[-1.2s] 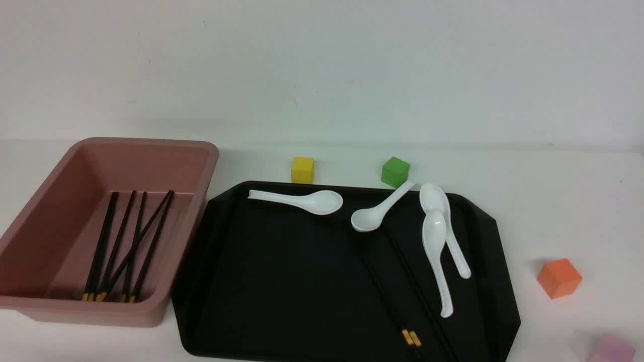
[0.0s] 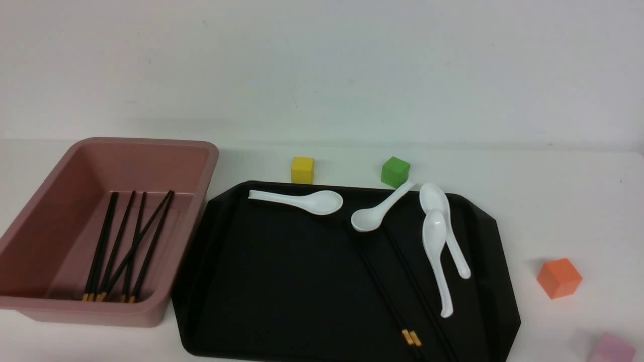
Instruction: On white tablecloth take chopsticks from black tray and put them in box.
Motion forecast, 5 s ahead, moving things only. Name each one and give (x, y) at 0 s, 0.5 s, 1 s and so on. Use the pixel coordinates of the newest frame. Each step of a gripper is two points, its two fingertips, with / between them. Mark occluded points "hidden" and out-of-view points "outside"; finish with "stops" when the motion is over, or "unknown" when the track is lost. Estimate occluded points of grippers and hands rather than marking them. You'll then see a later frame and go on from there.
pair of black chopsticks with gold bands: (386, 293) (386, 293) (386, 293) (386, 293) (386, 293) (386, 293) (382, 296) (300, 221) (218, 147) (164, 202) (121, 245)
robot's right gripper: outside outside outside outside (379, 316)/(402, 302) (383, 313)/(408, 301) (387, 319)/(398, 314) (403, 328)/(412, 321) (223, 189)/(234, 188) (102, 191)/(118, 191) (105, 186)/(125, 183)

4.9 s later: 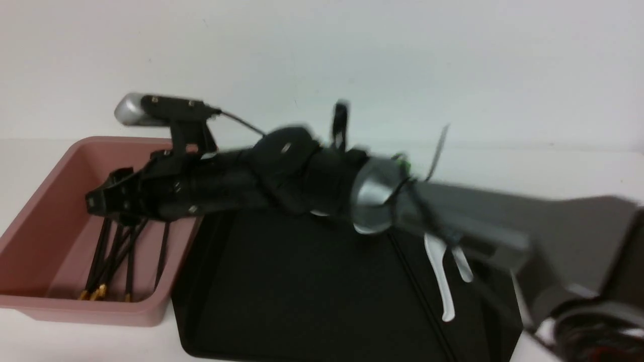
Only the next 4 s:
robot's right gripper: (93, 193)/(121, 190) (317, 131)/(317, 131) outside outside (632, 316)/(634, 314) outside outside stops

